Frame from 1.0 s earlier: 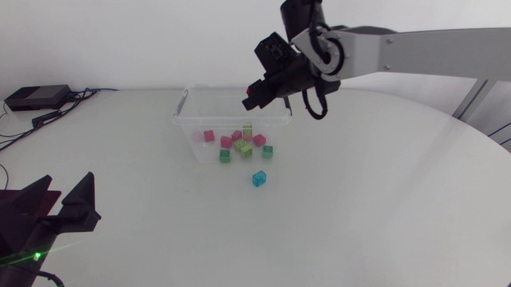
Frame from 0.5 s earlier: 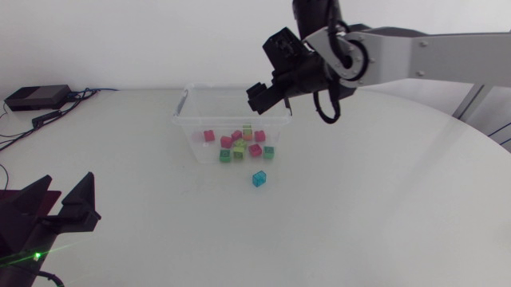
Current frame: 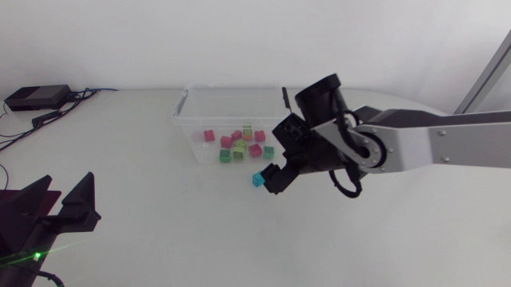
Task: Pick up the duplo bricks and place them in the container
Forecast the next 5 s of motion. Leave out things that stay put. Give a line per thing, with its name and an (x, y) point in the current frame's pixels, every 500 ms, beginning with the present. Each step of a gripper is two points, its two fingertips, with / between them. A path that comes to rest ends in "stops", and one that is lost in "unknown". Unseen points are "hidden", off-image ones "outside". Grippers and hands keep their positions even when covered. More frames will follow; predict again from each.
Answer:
translucent blue brick: (259, 179) (259, 179) hidden hidden (269, 180) (267, 166) (265, 153) (263, 144) stops
robot's right gripper: (261, 180)/(284, 160) (245, 189)/(267, 172) (251, 186)/(267, 175) (255, 183)/(263, 177) (266, 174)/(275, 168) (244, 89)/(255, 84) (241, 93)/(267, 80) (331, 70)/(373, 57) (410, 126)/(464, 113) (422, 157)/(476, 150) (403, 176)/(449, 174)

